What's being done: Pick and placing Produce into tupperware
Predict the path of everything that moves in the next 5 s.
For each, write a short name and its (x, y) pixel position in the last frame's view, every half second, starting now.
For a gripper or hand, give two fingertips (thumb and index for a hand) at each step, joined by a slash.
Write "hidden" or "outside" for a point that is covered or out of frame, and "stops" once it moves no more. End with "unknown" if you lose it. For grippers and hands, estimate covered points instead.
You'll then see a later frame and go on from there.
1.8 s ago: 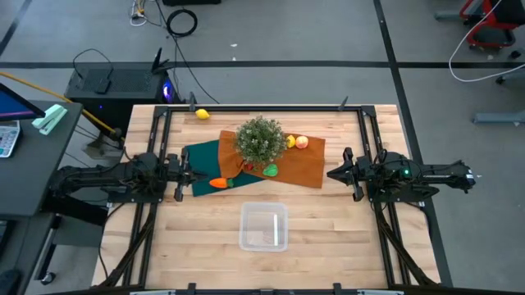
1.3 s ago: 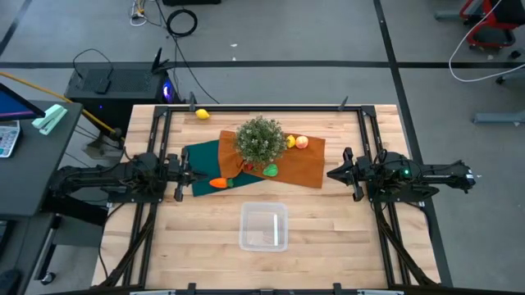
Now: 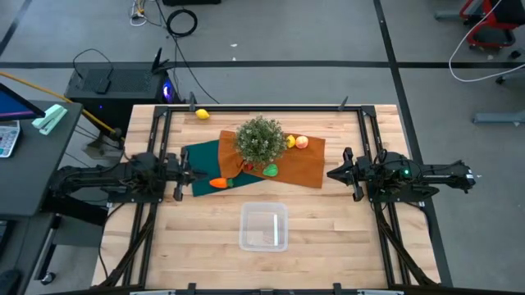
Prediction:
robot's left gripper: (208, 174)/(208, 176) (189, 140)/(189, 140) (184, 132)/(184, 133) (175, 121)/(175, 121) (186, 107)/(188, 109) (178, 91)/(182, 91) (199, 97)/(203, 97) (206, 102)/(210, 103) (195, 84)/(201, 84) (200, 74)/(211, 74) (193, 84)/(205, 87)
robot's right gripper: (327, 176)/(327, 175) (347, 161)/(347, 161) (361, 154)/(361, 154) (362, 127)/(362, 127) (334, 117)/(334, 117) (320, 112)/(320, 112) (311, 116)/(311, 116) (312, 118)/(312, 118) (306, 123)/(307, 122) (302, 129)/(305, 126) (304, 139)/(309, 126)

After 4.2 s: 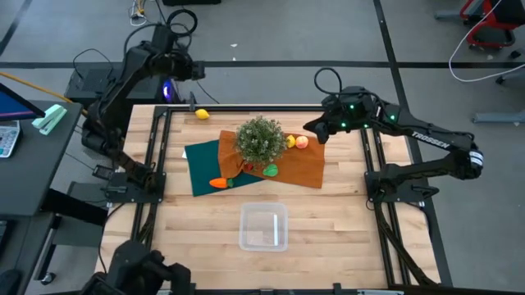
robot's left gripper: (196, 77)/(206, 76) (197, 80)/(209, 82) (193, 84)/(205, 87) stops
robot's right gripper: (303, 128)/(305, 127) (302, 131)/(306, 124) (306, 146)/(309, 133) (304, 152)/(305, 137) (302, 151)/(303, 136) (302, 147)/(304, 133) (301, 150)/(302, 137) (300, 151)/(301, 139) (301, 149)/(302, 142) (309, 144)/(310, 136) (327, 159)/(328, 150)

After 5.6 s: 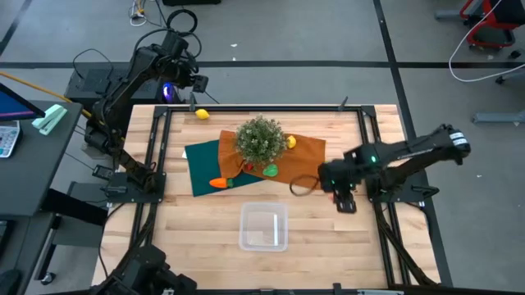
red-yellow apple: (335, 196) hidden hidden hidden hidden hidden hidden hidden hidden hidden (273, 222)
robot's left gripper: (192, 85)/(204, 89) (200, 91)/(211, 96) (204, 98)/(215, 104) (193, 96)/(204, 104) (187, 92)/(198, 99) stops
robot's right gripper: (335, 202)/(334, 192) (336, 214)/(333, 203) (313, 219)/(309, 208) (279, 213)/(276, 202) (273, 221)/(269, 211) (272, 229)/(268, 219) (272, 231)/(268, 221) (273, 231)/(270, 221) (273, 230)/(269, 219) (273, 231)/(269, 219) (271, 219)/(268, 206)

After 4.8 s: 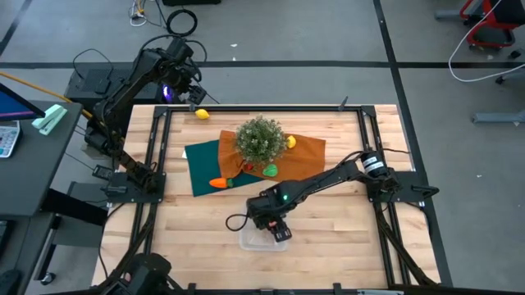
robot's left gripper: (187, 91)/(199, 98) (188, 91)/(199, 98) (193, 93)/(205, 99) (200, 103)/(214, 106) (196, 106)/(211, 107) (193, 95)/(207, 106) (194, 106)/(203, 119) (200, 105)/(207, 118) (202, 106)/(209, 118) (200, 109)/(207, 121) (201, 111)/(206, 122)
robot's right gripper: (273, 229)/(268, 216) (274, 202)/(273, 193) (313, 175)/(313, 174) (325, 170)/(325, 169) (322, 160)/(324, 155) (311, 153)/(315, 147) (306, 152)/(310, 146) stops

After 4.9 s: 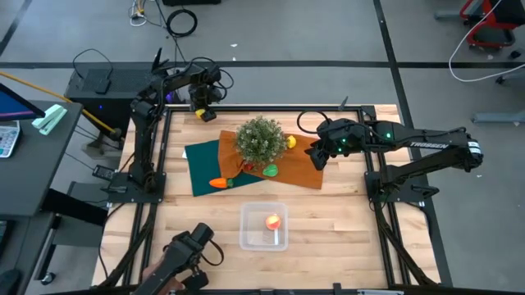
yellow lemon: (203, 114) (202, 115) (199, 120) (192, 127) (186, 131) (183, 126) (190, 125) (194, 129) (194, 135) (189, 141) (191, 140)
hand on the left: (183, 286)/(164, 257) (180, 283)/(165, 258) (180, 284)/(166, 261) (183, 284)/(167, 258) (185, 285)/(166, 258) (183, 290)/(156, 265) (176, 289)/(144, 268) outside outside outside outside
robot's left gripper: (201, 110)/(207, 122) (202, 113)/(205, 120) (200, 117)/(204, 123) (201, 124)/(203, 126) (195, 124)/(201, 131) (197, 106)/(208, 114) (192, 99)/(204, 103) (186, 118)/(198, 122) (187, 127)/(197, 134) (186, 133)/(197, 139) (183, 133)/(195, 139)

